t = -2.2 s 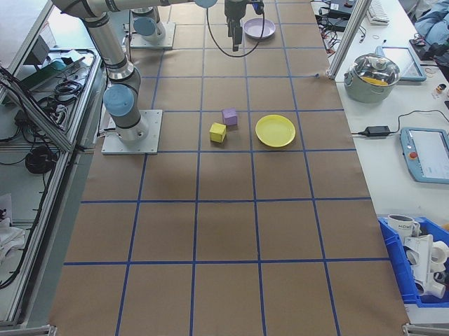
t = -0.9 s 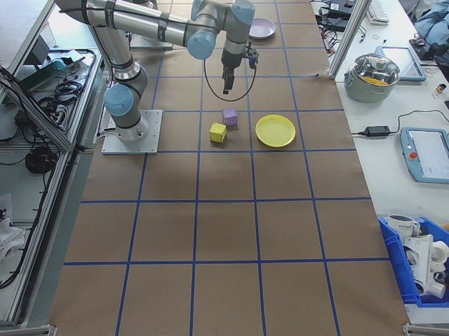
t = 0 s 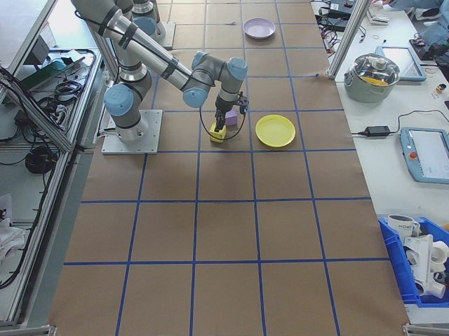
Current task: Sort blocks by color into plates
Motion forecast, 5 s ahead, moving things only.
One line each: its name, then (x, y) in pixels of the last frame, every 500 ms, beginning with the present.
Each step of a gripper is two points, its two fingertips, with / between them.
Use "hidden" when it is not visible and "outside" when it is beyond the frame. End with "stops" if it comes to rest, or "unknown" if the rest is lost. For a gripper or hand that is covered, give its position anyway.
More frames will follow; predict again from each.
yellow block: (217, 132) (217, 132) (227, 129) (244, 122) (261, 115) (267, 118) (271, 123) stops
purple block: (229, 117) (229, 117) (229, 117) (229, 117) (229, 117) (229, 117) (229, 117) (229, 117) (228, 104) (226, 85) (224, 67)
left gripper: (217, 132)/(220, 126) (218, 135)/(220, 129) (228, 133)/(230, 126) (246, 126)/(247, 119) (264, 119)/(264, 112) (269, 119)/(270, 112) (268, 120)/(270, 113) (249, 118)/(252, 112) (239, 105)/(242, 99) (232, 87)/(234, 82) (225, 70)/(226, 64)

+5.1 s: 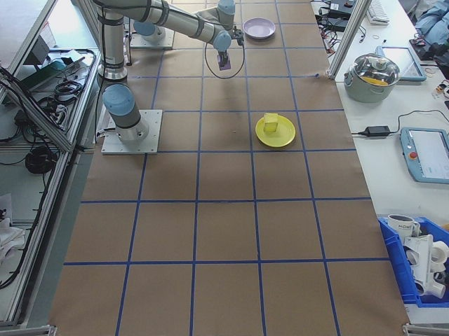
purple block: (224, 62) (225, 61) (225, 60) (225, 60) (225, 60) (225, 60) (225, 60) (225, 60) (225, 59) (225, 55) (237, 42)
left gripper: (223, 66)/(224, 60) (225, 62)/(225, 57) (228, 61)/(227, 56) (232, 64)/(233, 59) (233, 63)/(233, 59) (230, 59)/(231, 54) (228, 55)/(229, 51) stops
right gripper: outside outside outside outside outside outside (232, 50)/(226, 46) (231, 55)/(225, 52) (230, 59)/(224, 55) (229, 54)/(224, 51) (240, 41)/(235, 39)

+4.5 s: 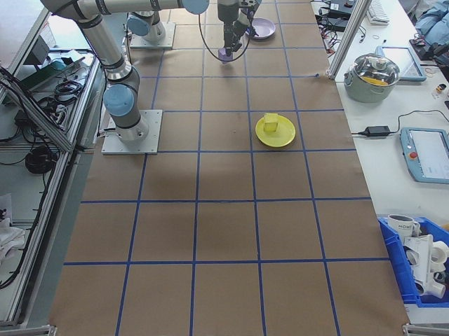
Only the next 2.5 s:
purple block: (225, 55) (237, 42) (248, 29) (258, 22) (261, 27) (261, 27)
right gripper: (229, 54)/(224, 51) (240, 41)/(236, 39) (251, 29)/(246, 27) (260, 20)/(255, 17) (261, 19)/(257, 15) outside

